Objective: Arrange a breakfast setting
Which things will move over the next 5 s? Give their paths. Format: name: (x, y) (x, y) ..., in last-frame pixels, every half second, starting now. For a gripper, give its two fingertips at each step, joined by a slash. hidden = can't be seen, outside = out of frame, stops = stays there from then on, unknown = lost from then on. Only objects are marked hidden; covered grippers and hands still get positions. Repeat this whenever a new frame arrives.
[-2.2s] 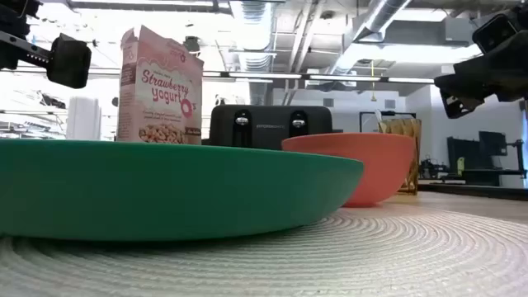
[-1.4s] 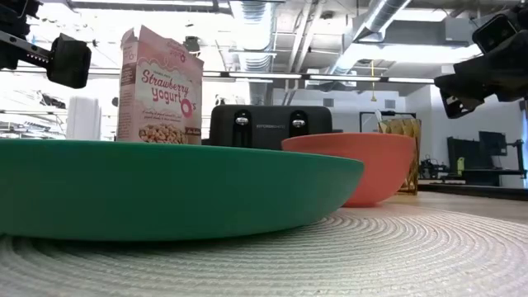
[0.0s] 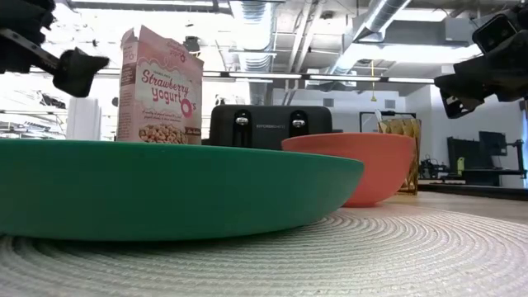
pink strawberry yogurt cereal box: (160, 117) (160, 117) (160, 117) (160, 117) (160, 117) (160, 117) (160, 117) (163, 117) (167, 118) (170, 119) (173, 120)
robot's left gripper: (109, 60)/(48, 14) (122, 92)/(121, 74) (113, 96)/(126, 81) (112, 97)/(126, 81) (114, 102)/(130, 89) (118, 119)/(138, 108) (125, 129)/(148, 117) (136, 124)/(158, 115) (149, 131)/(169, 123) (149, 136)/(164, 131) (154, 134)/(163, 129)

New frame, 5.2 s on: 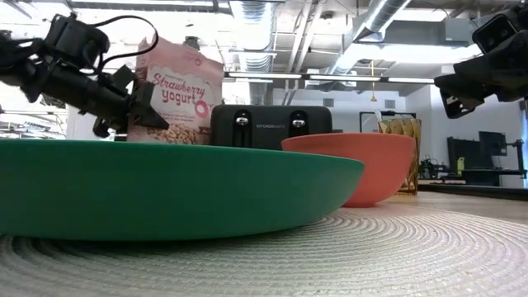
pink strawberry yogurt cereal box: (174, 120) (171, 94) (162, 63) (157, 30) (171, 15) (199, 11) (211, 26) (219, 43) (224, 57) (232, 59) (239, 54)
robot's left gripper: (159, 130)/(168, 126) (159, 112)/(166, 112) (139, 72)/(145, 71) (135, 32)/(137, 29) (155, 16)/(153, 12) (183, 7)/(178, 3) (196, 20)/(186, 18) (199, 37)/(186, 38) (197, 39)/(184, 41) (202, 39)/(188, 43) (217, 26)/(203, 33)

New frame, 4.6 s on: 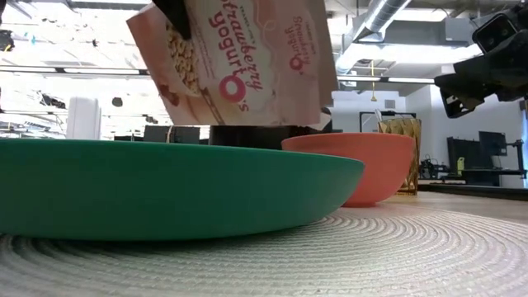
pink strawberry yogurt cereal box: (233, 59) (241, 53) (247, 49) (256, 45) (266, 46) (271, 46) (276, 45) (278, 42) (279, 40) stops
robot's left gripper: (208, 34)/(194, 39) (221, 22)/(207, 29) (220, 16)/(204, 24) (230, 12)/(215, 21) (237, 18)/(222, 29) (242, 22)/(228, 34) (248, 27)/(231, 38) (251, 26)/(234, 36) (251, 23)/(234, 34) (252, 19)/(235, 30) (255, 31)/(242, 40)

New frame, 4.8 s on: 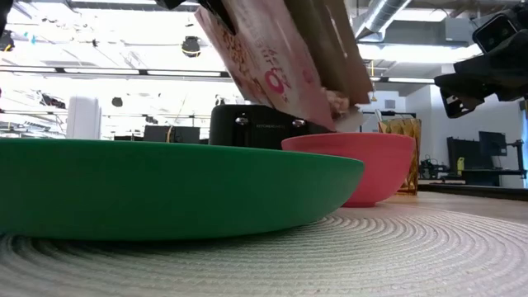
pink strawberry yogurt cereal box: (282, 38) (278, 37) (275, 36) (272, 35) (275, 31) (276, 29) (276, 30) (276, 31) (272, 37) (267, 41) (260, 40)
robot's left gripper: (252, 22)/(237, 33) (258, 33)/(245, 42) (255, 30)/(242, 39) (249, 21)/(236, 30) (251, 14)/(238, 24) (251, 13)/(238, 23) (251, 16)/(238, 25) (251, 12)/(238, 22) (250, 16)/(237, 26) (238, 24)/(226, 33) (230, 18)/(217, 27)

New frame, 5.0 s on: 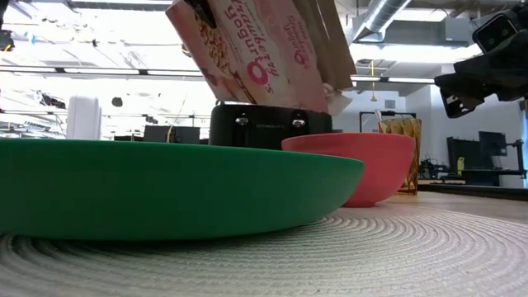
pink strawberry yogurt cereal box: (260, 40) (252, 22) (240, 7) (216, 0) (181, 10) (157, 46) (145, 84) (140, 111) (144, 116) (149, 116) (151, 116)
robot's left gripper: (230, 18)/(217, 27) (223, 6)/(212, 15) outside/(206, 5) outside (164, 2)/(171, 4) (146, 37)/(157, 39) (135, 82)/(147, 82) (127, 108)/(140, 109) (129, 131)/(142, 132) (124, 140)/(149, 142) (128, 115)/(149, 114)

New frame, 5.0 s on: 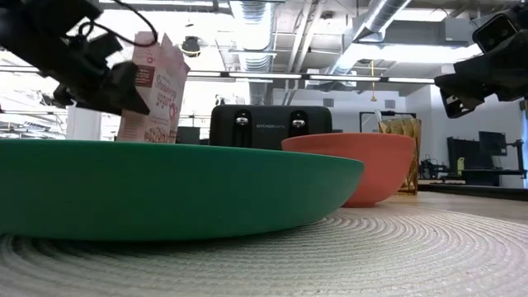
robot's left gripper: (128, 115)/(149, 114) (125, 111)/(142, 105) (124, 98)/(132, 87) (120, 53)/(107, 28) (122, 40)/(103, 12) (123, 41)/(85, 10) (121, 50)/(77, 21) (129, 59)/(95, 34) stops
robot's right gripper: (455, 72)/(436, 86) (455, 72)/(436, 85) (455, 72)/(436, 86) (455, 72)/(436, 86) (455, 72)/(436, 86) (455, 72)/(436, 86) (455, 72)/(436, 85) (455, 72)/(436, 85) (455, 73)/(436, 85) (446, 53)/(428, 65) (417, 31)/(412, 47)

